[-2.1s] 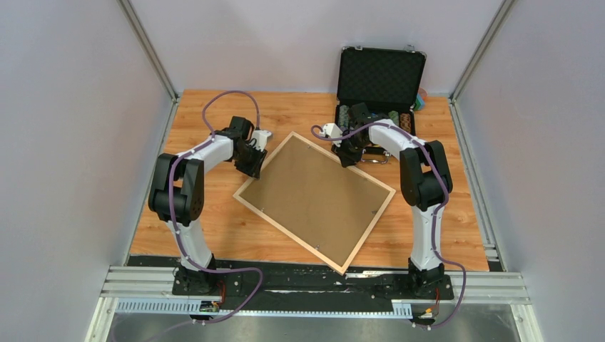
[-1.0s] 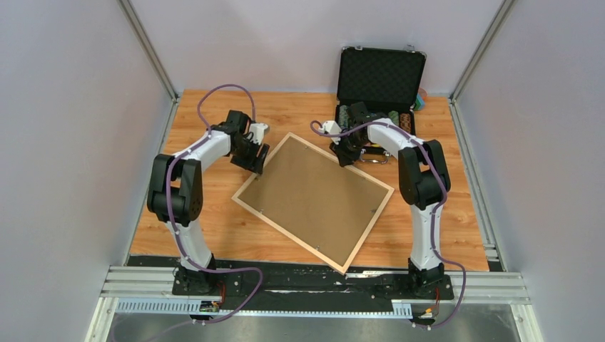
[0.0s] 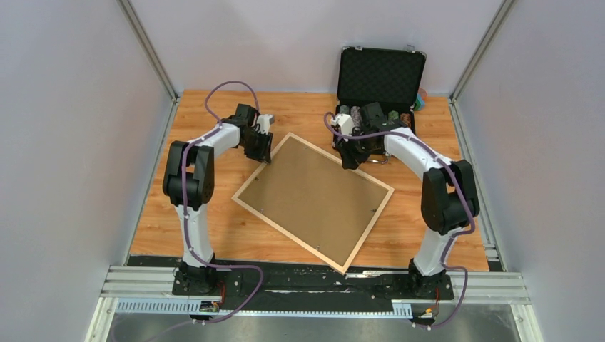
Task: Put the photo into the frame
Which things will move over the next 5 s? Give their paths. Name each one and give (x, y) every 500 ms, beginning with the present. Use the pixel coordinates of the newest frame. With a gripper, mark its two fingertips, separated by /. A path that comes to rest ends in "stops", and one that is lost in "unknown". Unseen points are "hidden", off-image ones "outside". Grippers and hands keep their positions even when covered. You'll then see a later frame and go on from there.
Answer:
wooden picture frame with balloon photo: (313, 195) (307, 191) (300, 188) (303, 196) (305, 199) (308, 201) (310, 203) stops
robot's left gripper: (265, 161)/(271, 162) (265, 160)/(268, 161) (244, 167)/(247, 167) (241, 184)/(244, 183) (241, 189)/(254, 183) (240, 185)/(256, 179) stops
robot's right gripper: (344, 167)/(351, 159) (361, 184)/(371, 176) (362, 192)/(373, 185) (362, 185)/(375, 184) (365, 182)/(369, 182) (368, 181)/(371, 181) (369, 174)/(380, 172) (369, 180)/(381, 180) (366, 185)/(376, 185) stops

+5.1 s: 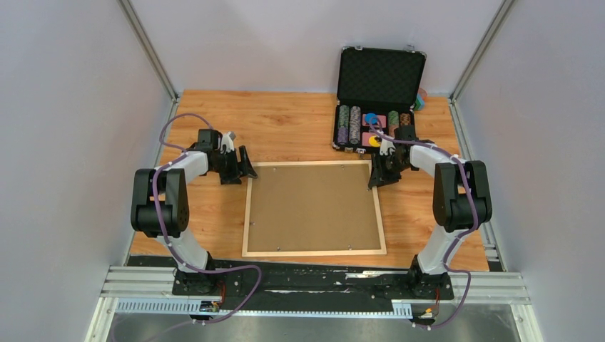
robot's left gripper: (241, 182)/(257, 176) (241, 182)/(257, 176) (241, 182)/(256, 176) (241, 182)/(256, 176) (241, 182)/(256, 176) (241, 182)/(256, 176) (241, 182)/(256, 176) (235, 176)/(254, 172) (221, 162)/(244, 162) (216, 163)/(240, 165) (216, 165)/(239, 167)
robot's right gripper: (369, 186)/(376, 185) (369, 186)/(376, 185) (369, 186)/(377, 185) (368, 185)/(377, 184) (370, 186)/(378, 185) (370, 187)/(378, 185) (369, 184)/(379, 183) (361, 191)/(370, 182) (336, 251)/(337, 235) (335, 260)/(334, 244) (334, 262)/(332, 249)

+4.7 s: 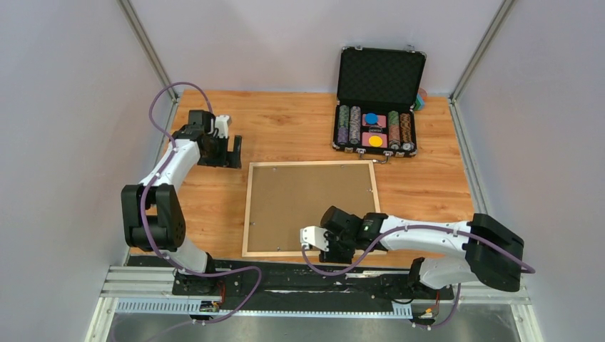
wooden picture frame with balloon photo: (313, 206) (313, 206) (313, 206) (310, 199) (309, 189) (310, 181) (310, 176) (312, 173) (313, 172) (311, 167) (309, 165)
robot's left gripper: (216, 165)/(240, 167) (212, 165)/(236, 166) (210, 165)/(234, 167) (209, 157)/(233, 167) (234, 172)/(250, 198) (255, 176)/(262, 206) (266, 180)/(268, 209) (268, 172)/(271, 194) (271, 178)/(271, 188) (270, 170)/(271, 180) (265, 163)/(267, 172)
robot's right gripper: (335, 261)/(334, 246) (333, 261)/(332, 252) (332, 256)/(332, 254) (324, 244)/(324, 242) (319, 232)/(319, 229) (316, 208)/(316, 206) (316, 201)/(317, 200) (317, 196)/(318, 195) (318, 190)/(321, 184) (326, 172)/(336, 156) (342, 153)/(356, 140)

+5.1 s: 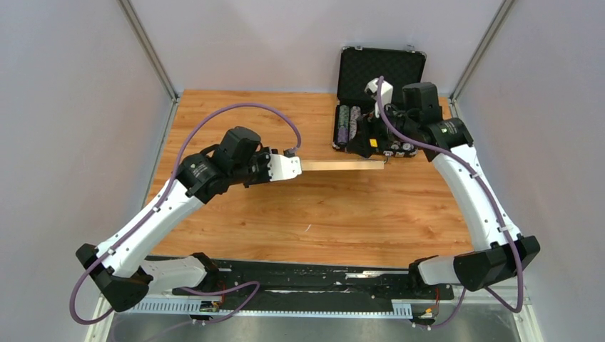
wooden picture frame with balloon photo: (308, 164) (294, 163) (280, 162) (270, 155) (261, 146) (259, 141) (267, 146) (273, 154) (278, 162) (278, 165) (278, 170)
robot's left gripper: (264, 162)/(266, 171) (254, 162)/(257, 170) (234, 172)/(237, 179) (227, 161)/(231, 167) (229, 138)/(235, 143) (243, 129)/(249, 132) (233, 133)/(239, 133) (225, 144)/(230, 143) (236, 163)/(240, 161) (232, 169)/(236, 167) (224, 181)/(233, 174)
robot's right gripper: (347, 148)/(362, 137) (357, 139)/(373, 129) (359, 137)/(374, 129) (359, 136)/(374, 129) (358, 136)/(373, 129) (357, 138)/(371, 132) (357, 141)/(371, 135) (355, 144)/(367, 138) (347, 159)/(357, 153) (341, 165)/(350, 161) (331, 176)/(341, 174)

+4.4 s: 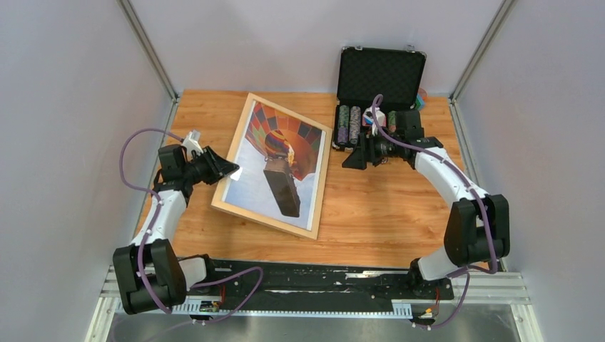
robot's left gripper: (233, 169)/(237, 166) (226, 176)/(234, 171) (219, 188)/(233, 178) (217, 189)/(234, 177) (226, 182)/(241, 171) (236, 181)/(252, 172) (220, 166)/(240, 159) (187, 155)/(211, 147) (172, 150)/(199, 143) (168, 152)/(198, 149) (178, 160)/(207, 159)
robot's right gripper: (342, 165)/(351, 160) (333, 174)/(343, 171) (325, 180)/(334, 179) (323, 176)/(333, 176) (317, 173)/(326, 172) (321, 168)/(332, 166) (330, 157)/(346, 152) (377, 146)/(404, 143) (396, 152)/(426, 152) (398, 155)/(429, 154) (399, 162)/(430, 161)

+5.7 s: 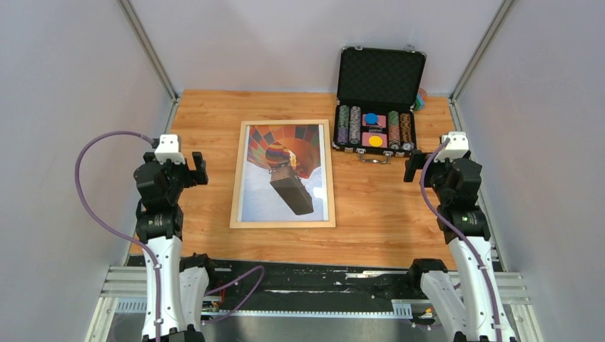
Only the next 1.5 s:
robot's left gripper: (173, 161)/(203, 161) (156, 162)/(187, 157) (147, 158)/(181, 154) (150, 158)/(184, 156)

